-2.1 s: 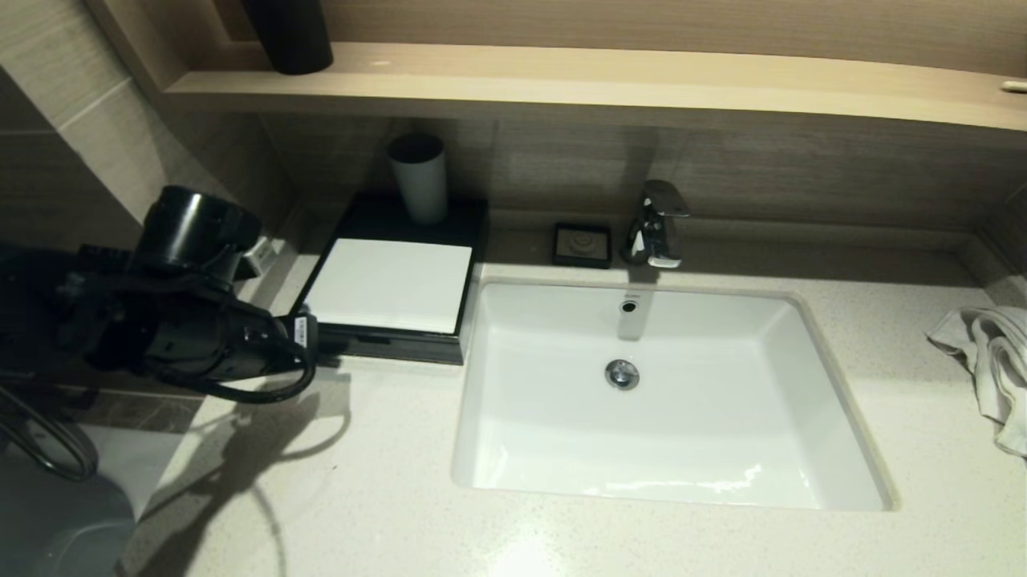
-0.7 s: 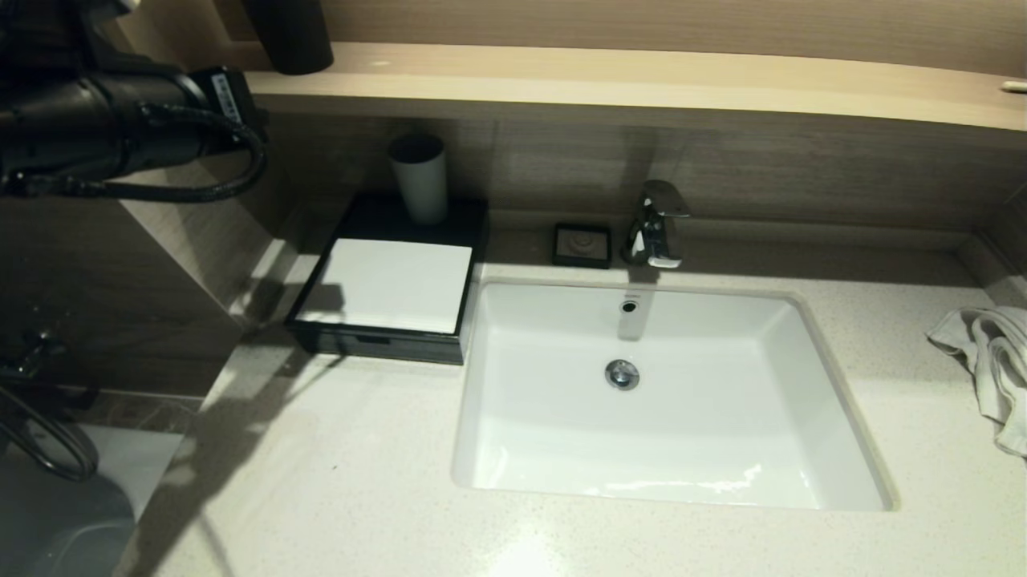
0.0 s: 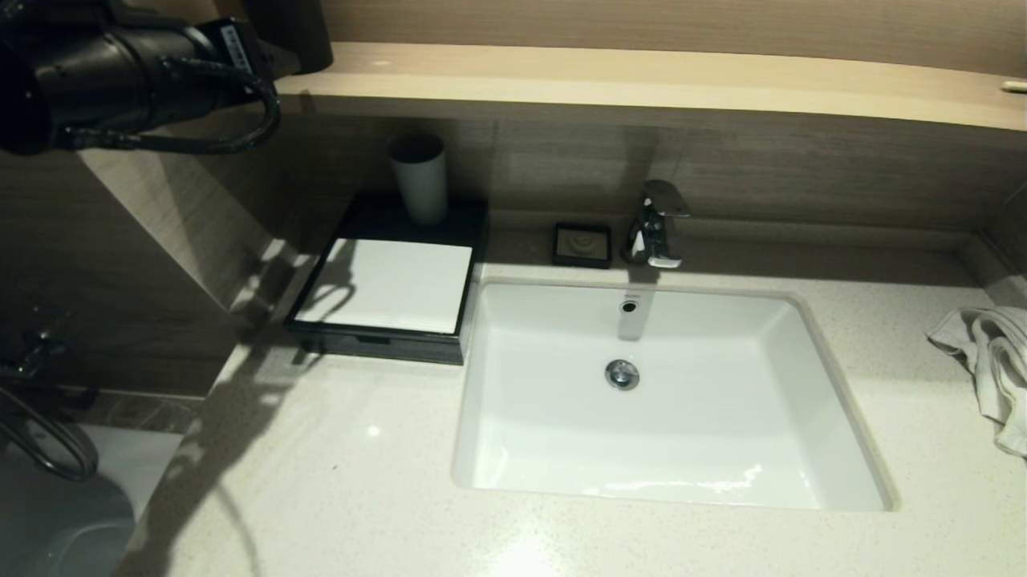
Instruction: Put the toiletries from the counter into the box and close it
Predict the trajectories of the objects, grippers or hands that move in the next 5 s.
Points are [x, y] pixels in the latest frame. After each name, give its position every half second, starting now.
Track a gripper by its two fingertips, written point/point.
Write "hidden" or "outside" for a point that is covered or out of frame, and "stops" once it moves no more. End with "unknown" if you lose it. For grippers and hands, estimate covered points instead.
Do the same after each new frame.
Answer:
black cup: [287, 19] [287, 19] [287, 19] [287, 19] [287, 19] [287, 19] [287, 19] [286, 17] [285, 15] [277, 13] [263, 9]
robot's left gripper: [227, 76]/[295, 63] [229, 65]/[315, 51] [237, 53]/[329, 40] [248, 50]/[341, 42] [252, 43]/[346, 37] [251, 39]/[344, 34] [252, 47]/[344, 45] [253, 39]/[345, 37] [254, 39]/[345, 37] [264, 33]/[330, 32] [268, 29]/[324, 28]

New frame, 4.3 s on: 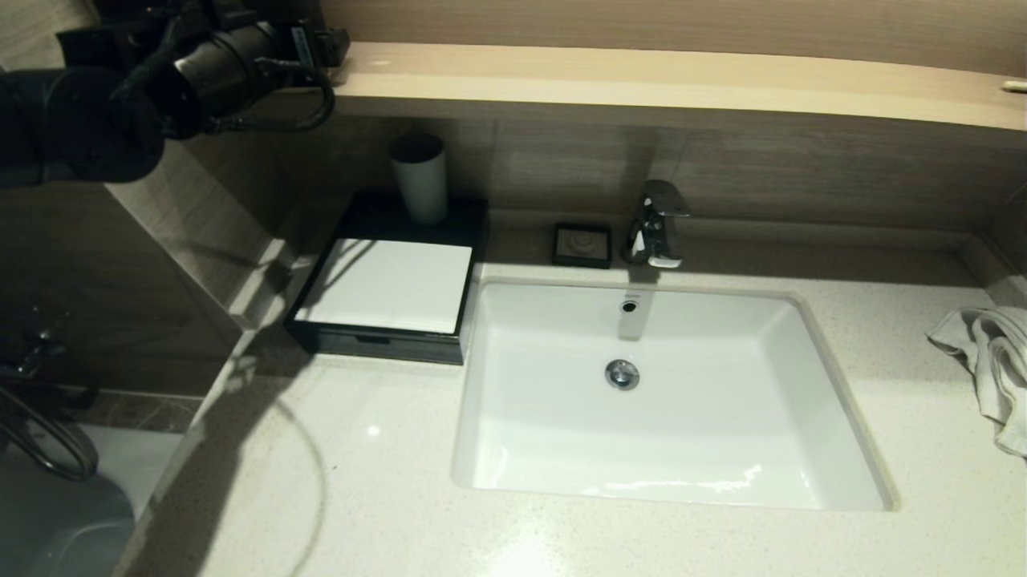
black cup: [284, 14] [270, 11] [256, 7] [239, 7] [195, 67] [151, 127] [191, 240] [245, 255] [266, 247] [285, 238] [303, 227]
robot's left gripper: [254, 39]/[345, 37] [269, 31]/[325, 29] [259, 19]/[316, 16] [234, 34]/[295, 32] [183, 78]/[250, 75] [153, 164]/[224, 164] [193, 273]/[256, 271] [237, 281]/[293, 278] [253, 283]/[307, 280] [275, 265]/[326, 262] [291, 249]/[340, 246]

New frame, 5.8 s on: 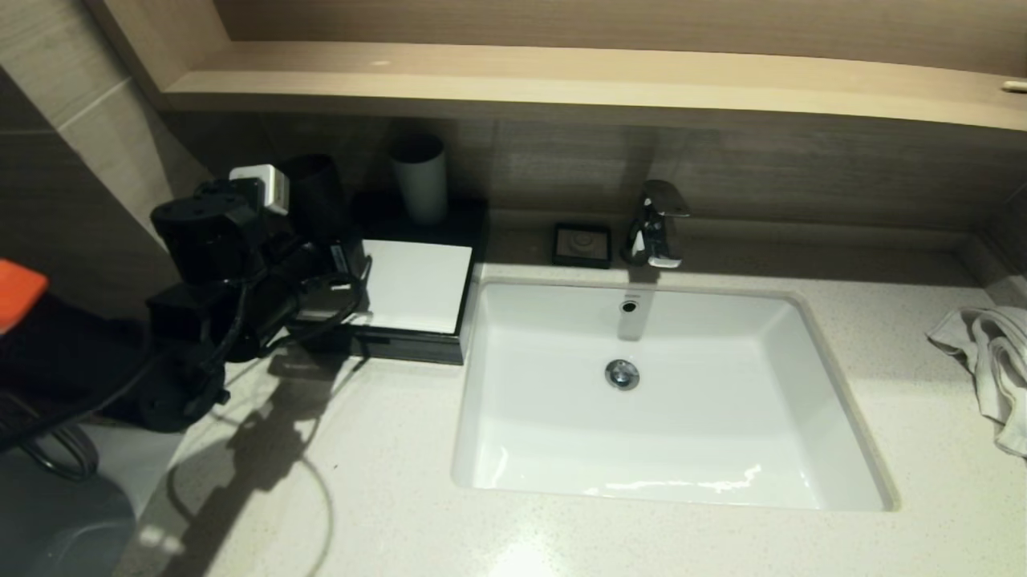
black cup: [323, 208] [333, 199] [341, 196] [345, 190] [347, 180] [349, 175] [351, 172] stops
robot's left gripper: [309, 232]/[355, 230] [319, 223]/[363, 221] [329, 216]/[372, 213] [335, 209]/[377, 207] [336, 198]/[379, 197] [341, 196]/[383, 196] [342, 191]/[383, 190] stops

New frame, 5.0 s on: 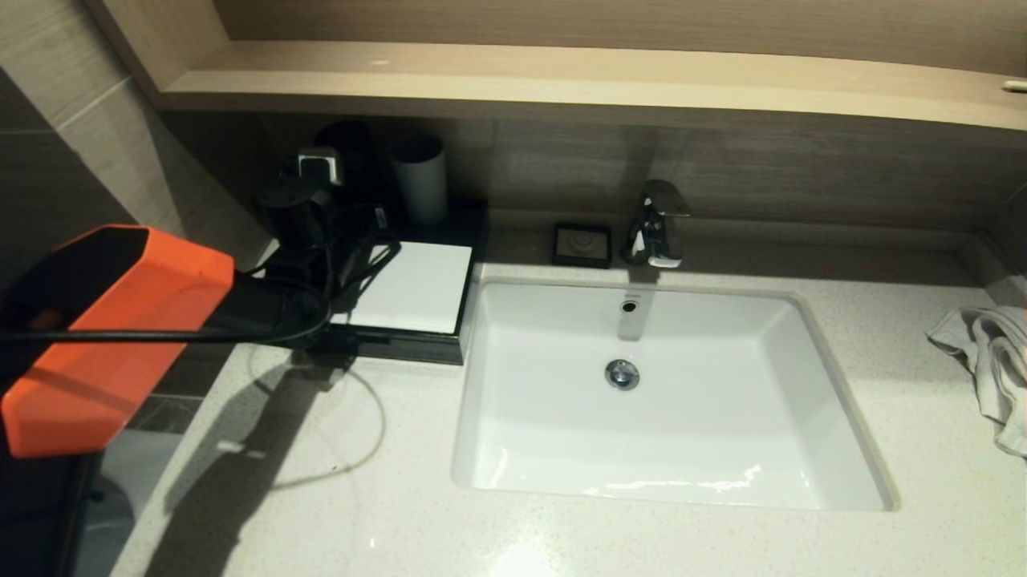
robot's left gripper: [345, 185]/[384, 184] [346, 185]/[385, 185] [355, 186]/[394, 186] [356, 187]/[395, 187] [355, 190]/[398, 189] [347, 192]/[405, 192] [340, 197]/[405, 196] [334, 199]/[404, 199] [323, 206]/[395, 206] [304, 220]/[382, 221] [272, 242]/[360, 246]

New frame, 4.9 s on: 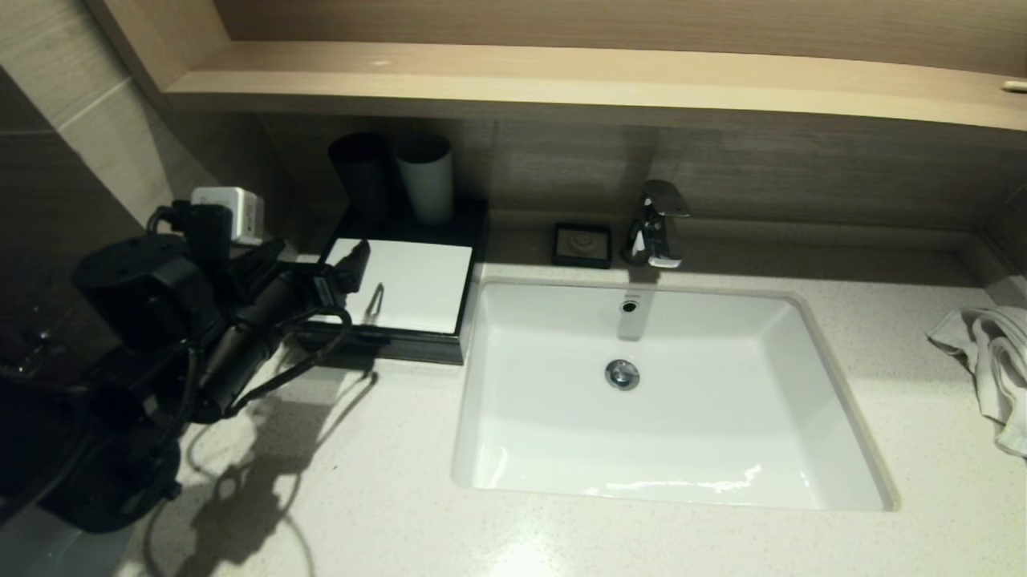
robot's left gripper: [279, 241]/[365, 244] [227, 279]/[325, 284] [170, 306]/[280, 317] [171, 324]/[210, 328] [160, 328]/[163, 328] [50, 340]/[53, 339] outside outside outside outside outside

